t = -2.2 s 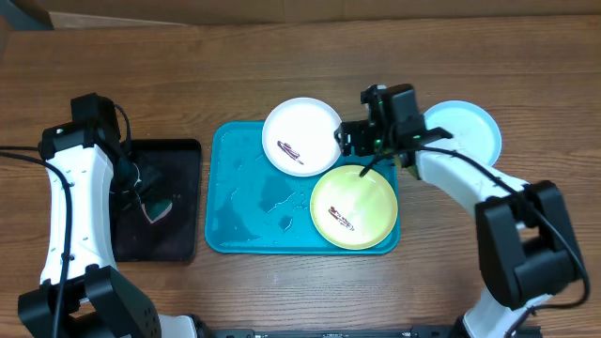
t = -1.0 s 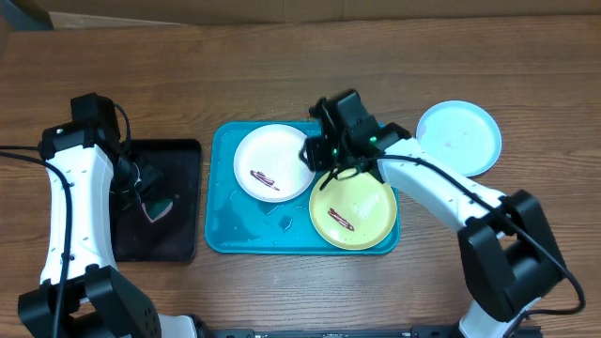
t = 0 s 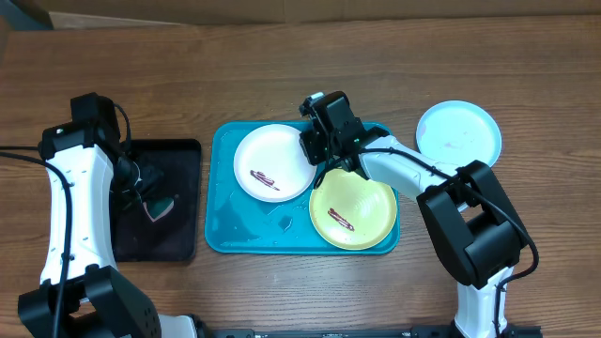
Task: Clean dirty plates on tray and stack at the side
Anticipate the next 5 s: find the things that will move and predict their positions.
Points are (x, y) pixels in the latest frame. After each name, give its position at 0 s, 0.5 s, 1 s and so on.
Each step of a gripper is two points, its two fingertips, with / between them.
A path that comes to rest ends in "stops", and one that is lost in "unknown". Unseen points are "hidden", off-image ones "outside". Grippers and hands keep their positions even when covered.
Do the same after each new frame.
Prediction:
white plate: (275, 163) (275, 163) (263, 177) (258, 179) (255, 181) (258, 181) (258, 181) (258, 177) stops
green and pink sponge: (157, 205) (157, 205) (157, 205) (157, 205) (157, 205) (162, 202) (194, 185) (240, 173) (260, 166) (257, 173) (239, 186)
robot's left gripper: (147, 197)/(148, 197) (148, 197)/(148, 197) (148, 197)/(148, 197) (148, 197)/(148, 197) (148, 197)/(148, 197) (148, 197)/(148, 197) (191, 179)/(191, 179) (253, 153)/(254, 153) (247, 159)/(248, 159) (254, 166)/(255, 166) (238, 181)/(238, 181)
robot's right gripper: (303, 142)/(316, 136) (299, 148)/(312, 142) (294, 174)/(305, 170) (282, 154)/(301, 146) (292, 163)/(299, 160) (298, 166)/(298, 166) (300, 170)/(300, 170) stops

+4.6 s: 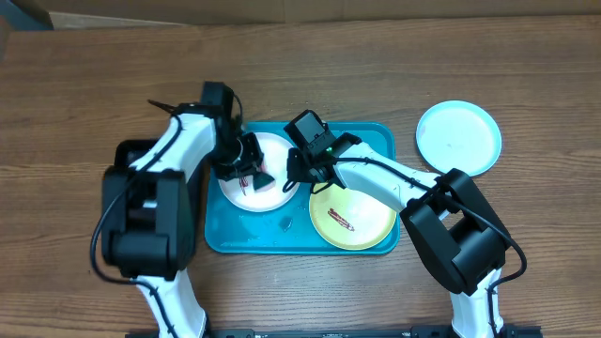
white plate: (259, 172) (256, 176) (257, 173) (256, 173) (255, 173) (263, 179) (271, 160) (283, 136) (295, 115) (362, 94) (485, 99)
green and pink sponge: (261, 177) (233, 188) (219, 156) (223, 169) (226, 182) (174, 168) (126, 181) (120, 187) (123, 187) stops
robot's left gripper: (259, 172)/(259, 172) (223, 185)/(223, 185) (218, 149)/(218, 149) (266, 164)/(266, 164) (216, 178)/(216, 178) (171, 153)/(171, 153) (104, 179)/(104, 179) (111, 180)/(112, 179) stops
robot's right gripper: (303, 169)/(303, 169) (300, 172)/(300, 172) (301, 170)/(301, 170) (301, 170)/(301, 170) (299, 172)/(299, 172) (307, 175)/(307, 175) (317, 140)/(317, 140) (322, 99)/(322, 99) (306, 102)/(306, 102) (405, 101)/(405, 101) (522, 129)/(522, 129)

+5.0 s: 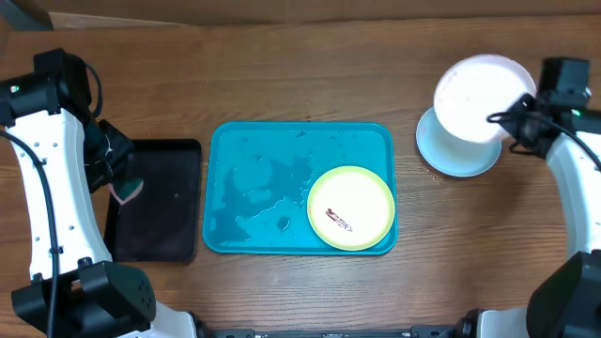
white plate: (485, 99) (470, 131) (466, 134) (463, 136) stops
yellow plate: (351, 208) (351, 208) (351, 208) (351, 208) (351, 208) (347, 207) (319, 186) (291, 185) stops
green and pink sponge: (125, 187) (133, 189) (134, 188) (136, 187) (136, 187) (136, 187) (169, 175) (245, 170) (297, 187) (296, 186) (276, 166)
robot's left gripper: (114, 179)/(115, 179) (123, 180)/(123, 180) (125, 179)/(125, 178) (125, 178)/(125, 178) (125, 177)/(125, 177) (125, 177)/(125, 177) (151, 166)/(152, 166) (247, 156)/(248, 156) (293, 181)/(293, 180) (283, 184)/(283, 184) (239, 165)/(239, 165)
robot's right gripper: (522, 129)/(522, 129) (503, 137)/(517, 151) (424, 142)/(452, 158) (364, 172)/(396, 162) (366, 181)/(383, 172) (372, 183)/(378, 180) (359, 176)/(359, 176) (331, 183)/(331, 183) stops

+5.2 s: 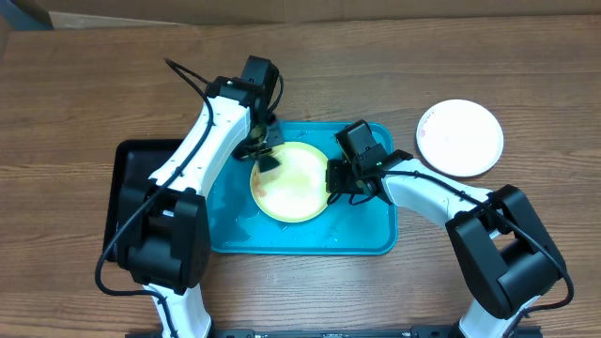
yellow plate: (292, 182) (293, 184) (294, 186) (295, 188) (281, 154) (292, 111) (304, 107) (370, 106) (435, 105) (471, 112) (462, 130)
green and pink sponge: (268, 159) hidden hidden hidden (124, 198) (134, 207) (140, 208) (141, 207) stops
robot's left gripper: (264, 151)/(264, 151) (293, 177)/(293, 177) (242, 182)/(242, 182) (167, 167)/(167, 167) (111, 192)/(111, 191) (129, 204)/(130, 204) (133, 203)/(134, 203) (136, 201)/(136, 201) (135, 199)/(135, 199) stops
robot's right gripper: (335, 179)/(335, 179) (335, 179)/(335, 179) (334, 180)/(334, 180) (336, 182)/(336, 182) (321, 132)/(321, 132) (312, 101)/(312, 101) (311, 100)/(311, 100) (410, 106)/(410, 106) (513, 124)/(513, 124) (499, 144)/(501, 145) (438, 127)/(469, 153)

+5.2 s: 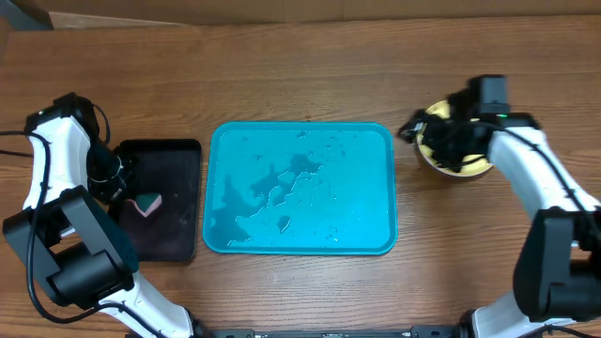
green and pink sponge: (146, 204) (156, 198) (159, 193) stops
robot's left gripper: (136, 197)/(136, 197) (150, 196)/(174, 165) (134, 188)/(160, 150) (131, 169)/(168, 138) (163, 219)/(212, 203) stops
robot's right gripper: (397, 136)/(430, 155) (325, 160)/(361, 164) (333, 155)/(372, 155) (369, 189)/(415, 187) (398, 230)/(446, 223) (398, 230)/(446, 224) (405, 228)/(455, 223) (446, 190)/(497, 198) (441, 189)/(485, 189) (435, 190)/(476, 184) (446, 184)/(488, 182)

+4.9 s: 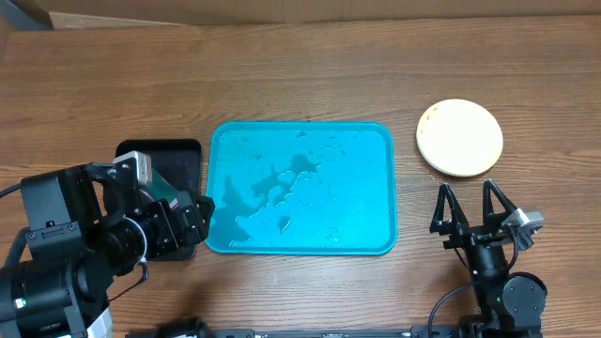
robot's left gripper: (162, 220)/(211, 203) (162, 220)/(211, 203) (162, 220)/(211, 203) (162, 220)/(211, 203) (162, 220)/(211, 203) (162, 220)/(211, 203) (162, 220)/(211, 203) (162, 220)/(211, 203) (162, 220)/(211, 203) (178, 199)/(228, 195) (195, 174)/(243, 187)

